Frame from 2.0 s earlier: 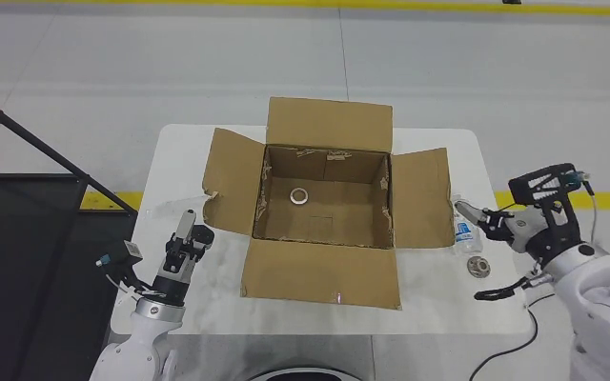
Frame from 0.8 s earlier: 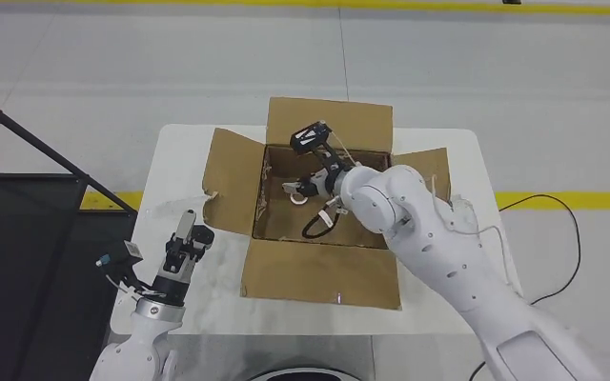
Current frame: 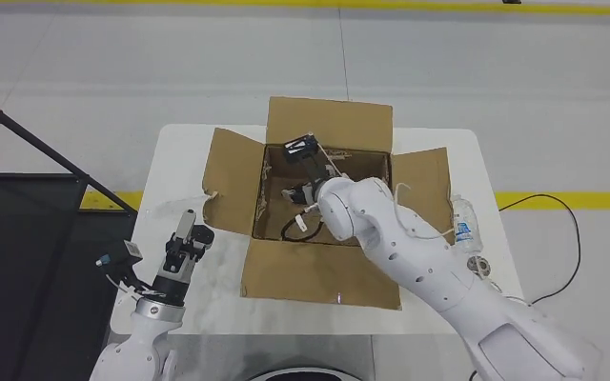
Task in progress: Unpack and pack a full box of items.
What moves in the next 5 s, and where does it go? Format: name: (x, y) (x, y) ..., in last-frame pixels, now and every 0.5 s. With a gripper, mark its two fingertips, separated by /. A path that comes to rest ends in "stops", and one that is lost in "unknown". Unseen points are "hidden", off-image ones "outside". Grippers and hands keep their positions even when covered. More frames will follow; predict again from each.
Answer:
robot's right gripper: (280, 195)/(331, 173) (289, 194)/(333, 187) (297, 194)/(324, 192) (297, 194)/(322, 192) (297, 197)/(323, 195) (301, 200)/(323, 198) (306, 201)/(317, 200) (305, 194)/(306, 194) (309, 188)/(309, 188) (320, 191)/(321, 191) (320, 191)/(321, 191)

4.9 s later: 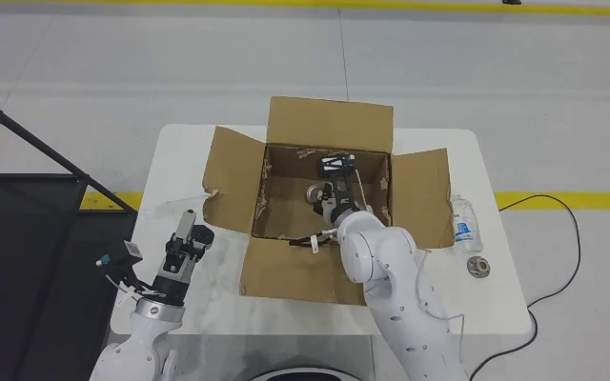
white tape roll: (315, 194) (332, 190) (411, 211) (457, 251) (451, 274) (444, 277) stops
robot's right gripper: (320, 191)/(321, 191) (330, 183)/(330, 183) (419, 202)/(420, 202) (469, 253)/(469, 254) (459, 274)/(460, 274) (452, 278)/(453, 279) (449, 279)/(450, 279) (437, 273)/(459, 281) (445, 252)/(492, 275) (462, 212)/(505, 235) (446, 198)/(481, 216)

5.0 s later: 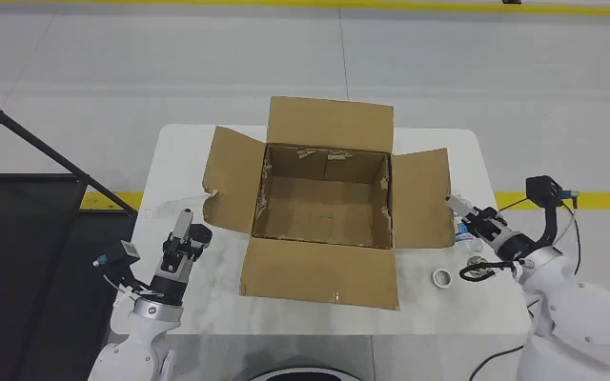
open cardboard box: (324, 198) (324, 198) (319, 197) (314, 195) stops
robot's left gripper: (199, 228)/(184, 212) (188, 226)/(169, 210) stops
robot's right gripper: (446, 198)/(481, 216) (414, 197)/(447, 210) (399, 194)/(433, 204) (394, 190)/(430, 197) (427, 224)/(469, 210) (427, 224)/(469, 210) (427, 224)/(470, 211) (415, 270)/(471, 251) (423, 275)/(475, 266) (437, 270)/(464, 268) (440, 275)/(460, 274)

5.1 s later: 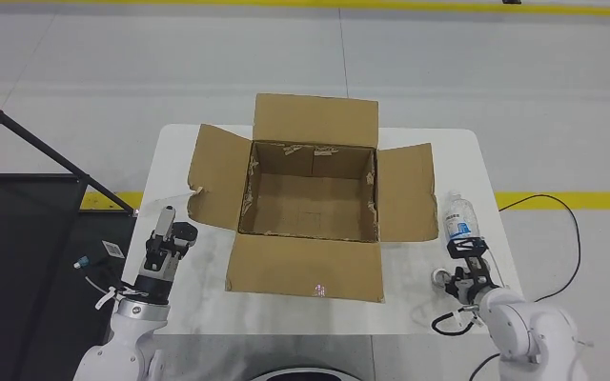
white tape roll: (441, 278) (439, 281) (449, 264) (453, 195) (383, 188) (313, 181) (297, 183) hidden hidden hidden hidden
robot's right gripper: (439, 276)/(458, 274) (442, 278)/(450, 277) (453, 260)/(455, 260) (458, 190)/(459, 189) (334, 177)/(336, 177) (305, 173)/(306, 172) (303, 176)/(304, 176) (304, 185)/(305, 184) (304, 194)/(308, 190) (299, 193)/(308, 184) (289, 190)/(317, 169)

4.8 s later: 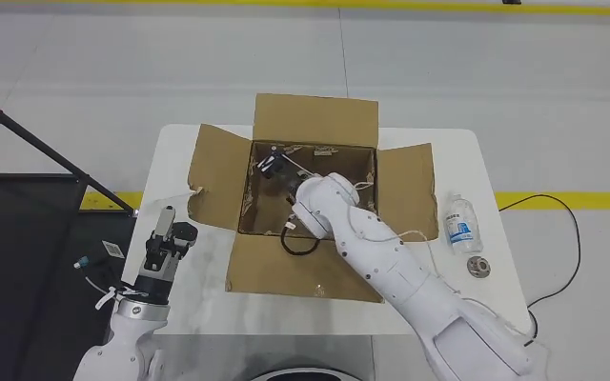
round metal flange: (478, 267) (478, 267) (478, 267) (478, 267) (478, 267) (478, 267) (478, 267) (478, 267) (479, 266) (479, 265) (492, 253)
robot's right gripper: (289, 191)/(303, 178) (326, 181)/(385, 157) (401, 172)/(465, 167) (412, 176)/(476, 174) (469, 235)/(537, 244) (469, 265)/(532, 273) (473, 261)/(503, 266) (469, 261)/(496, 264) (468, 262)/(493, 265) (470, 263)/(485, 265) (491, 249)/(501, 251)

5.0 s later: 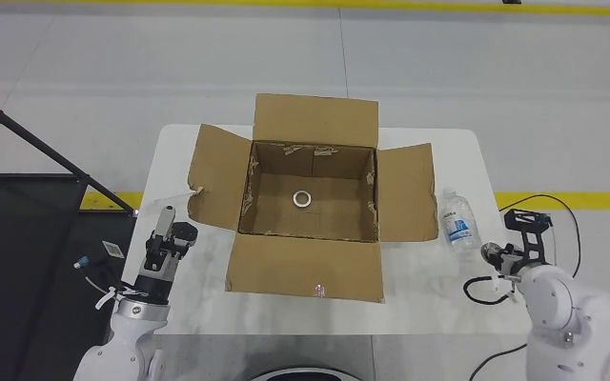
round metal flange: (492, 253) (466, 210) (405, 182) (331, 185) (326, 197) stops
robot's right gripper: (491, 249)/(501, 251) (494, 211)/(506, 212) (398, 176)/(409, 171) (320, 183)/(328, 177) (322, 196)/(328, 191) (324, 195)/(332, 190) (323, 198)/(339, 187) (336, 193)/(381, 166) (470, 182)/(547, 183) (453, 220)/(513, 215) (440, 228)/(495, 220)

